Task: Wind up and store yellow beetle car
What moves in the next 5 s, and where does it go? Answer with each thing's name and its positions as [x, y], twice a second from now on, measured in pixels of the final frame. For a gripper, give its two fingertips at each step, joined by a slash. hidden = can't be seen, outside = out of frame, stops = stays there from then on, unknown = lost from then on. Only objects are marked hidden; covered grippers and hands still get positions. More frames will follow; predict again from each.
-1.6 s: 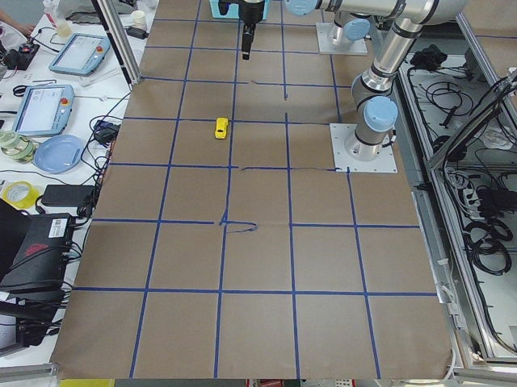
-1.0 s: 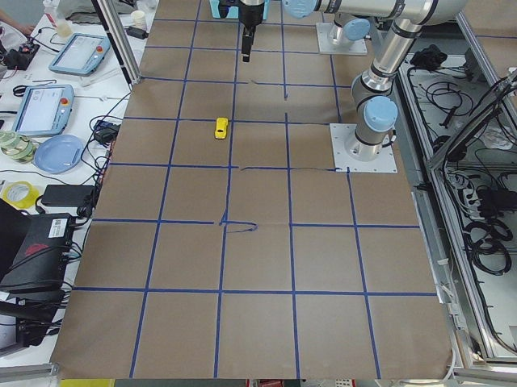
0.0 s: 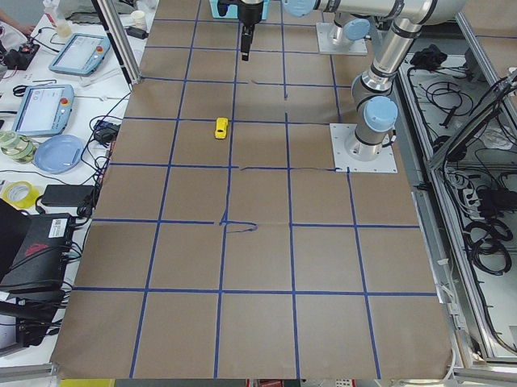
robot's left gripper: [245, 61]/[248, 45] [245, 60]/[248, 45] [245, 60]/[249, 45] [245, 60]/[248, 44] [245, 60]/[248, 44] [240, 65]/[247, 50] [228, 85]/[244, 73] [218, 100]/[239, 96] [213, 111]/[234, 112] [211, 120]/[231, 120] [210, 125]/[230, 125]

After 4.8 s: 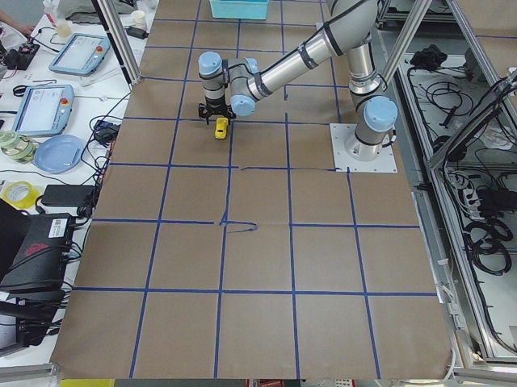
yellow beetle toy car: [221, 128] [221, 128] [221, 128] [221, 131] [221, 136] [221, 141] [221, 145] [222, 148] [221, 119] [220, 68] [218, 23]
robot's left gripper: [209, 124]/[229, 124] [211, 126]/[229, 126] [214, 126]/[231, 125] [217, 127]/[231, 126] [219, 129]/[229, 129] [218, 137]/[227, 137] [217, 152]/[226, 152] [214, 160]/[229, 160] [210, 158]/[231, 158] [211, 143]/[232, 141] [218, 109]/[239, 104]

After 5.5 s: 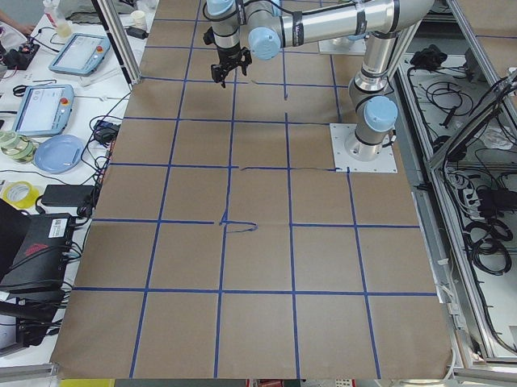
robot's left gripper: [225, 87]/[244, 75] [237, 68]/[251, 54] [238, 57]/[244, 42] [237, 59]/[241, 44] [241, 56]/[243, 41] stops
robot's right gripper: outside outside [235, 13]/[229, 3] [231, 19]/[218, 12] [229, 17]/[213, 15] [226, 21]/[210, 20] [227, 24]/[213, 24] [222, 22]/[215, 22] [223, 7]/[215, 6] outside outside

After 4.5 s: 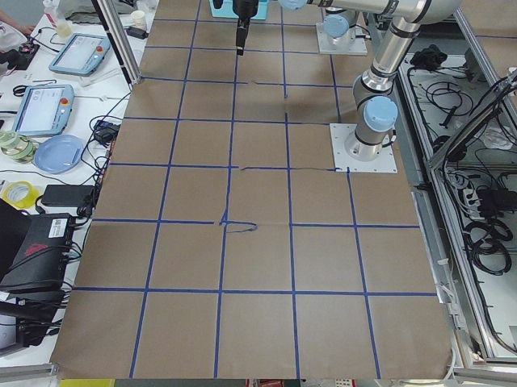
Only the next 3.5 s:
robot's right gripper: outside outside [248, 5]/[240, 4] outside outside outside outside outside

